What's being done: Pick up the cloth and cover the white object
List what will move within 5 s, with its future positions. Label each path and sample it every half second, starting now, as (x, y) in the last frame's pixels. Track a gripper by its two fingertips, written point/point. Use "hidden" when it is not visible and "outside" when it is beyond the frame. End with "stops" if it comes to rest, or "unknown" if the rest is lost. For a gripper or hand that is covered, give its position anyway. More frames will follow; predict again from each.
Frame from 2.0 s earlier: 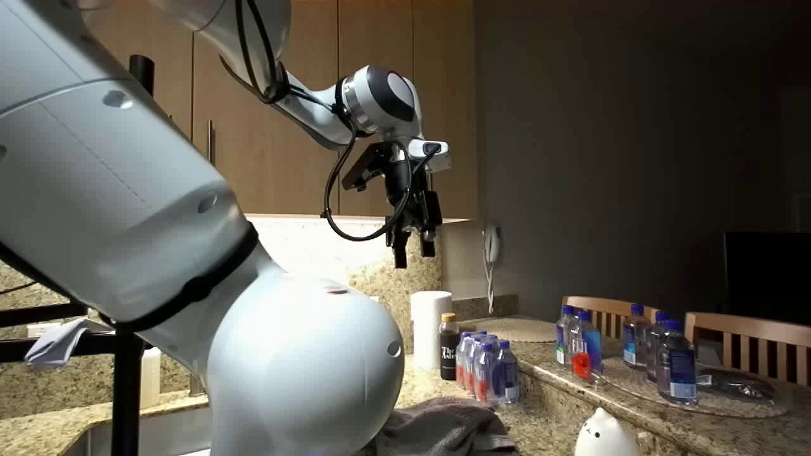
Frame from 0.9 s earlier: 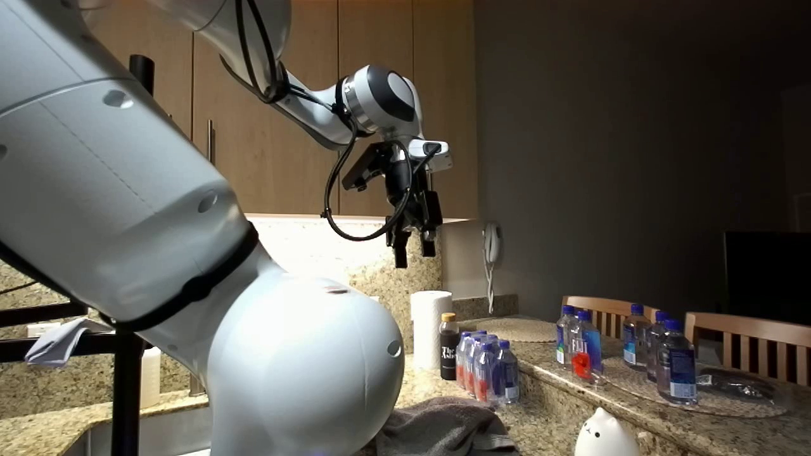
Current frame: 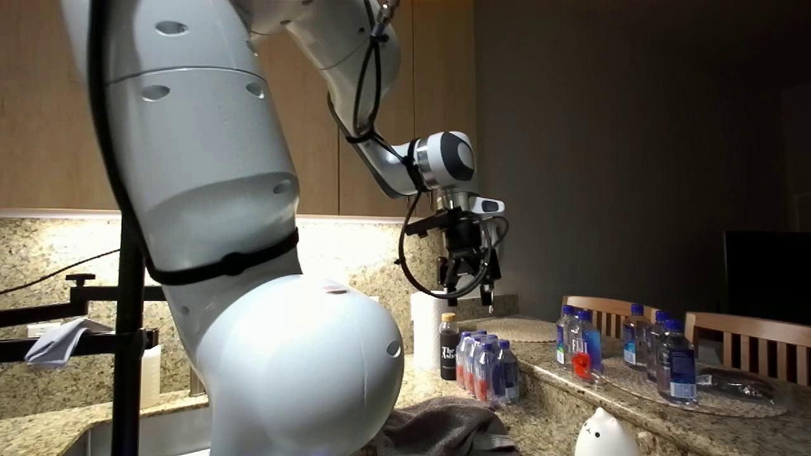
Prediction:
grey cloth: (442, 429) (442, 429) (442, 429) (442, 429) (442, 429) (442, 429) (442, 429) (442, 429) (440, 429) (438, 427) (449, 409)
gripper: (486, 305)/(455, 306) (522, 332)/(486, 328) (515, 360)/(480, 352) (499, 384)/(464, 374) (478, 407)/(442, 397) (481, 407)/(447, 395) (488, 433)/(453, 420) (481, 443)/(456, 433) (457, 431)/(448, 427) (452, 421)/(446, 419) (468, 388)/(461, 388)

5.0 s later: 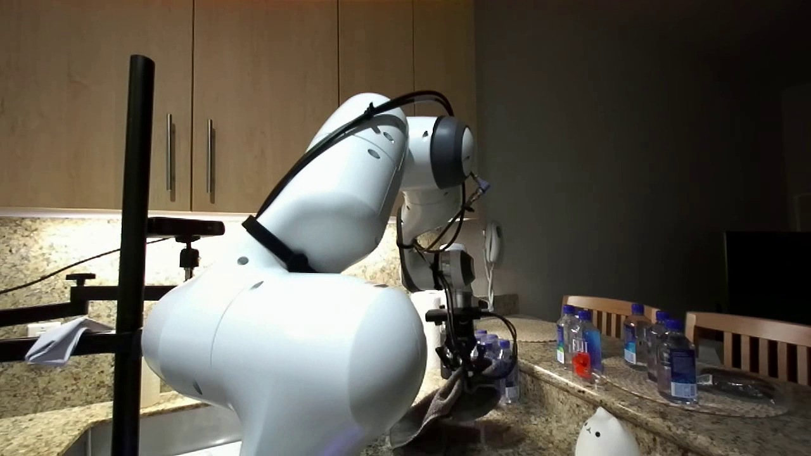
grey cloth: (449, 409) (491, 400) (533, 397) (552, 397) (563, 399) (589, 409) (608, 424) (610, 436) stops
gripper: (468, 388)/(461, 388) (511, 370)/(503, 371) (558, 358)/(550, 360) (569, 360)/(560, 360) (584, 346)/(575, 346) (625, 360)/(615, 359) (639, 399)/(629, 396) (652, 452)/(641, 446) outside outside (718, 439)/(656, 421)

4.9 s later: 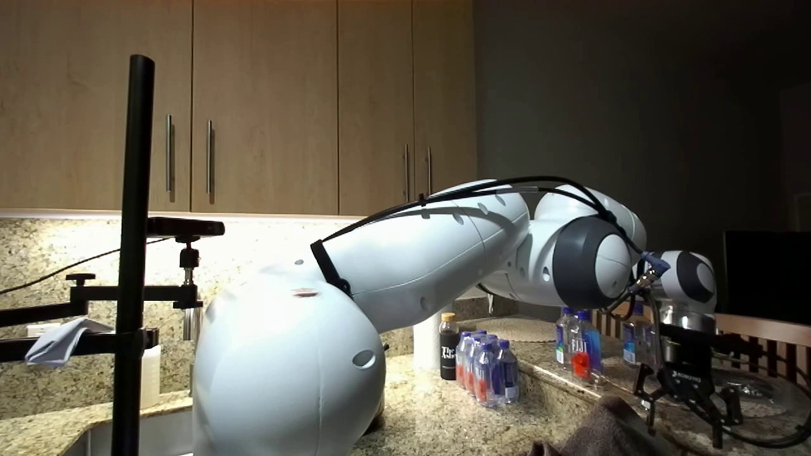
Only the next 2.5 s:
gripper: (717, 448)/(655, 427) (696, 376)/(641, 368) (656, 341)/(615, 337) (648, 315)/(606, 315) (598, 292)/(559, 294) (565, 296)/(532, 296)

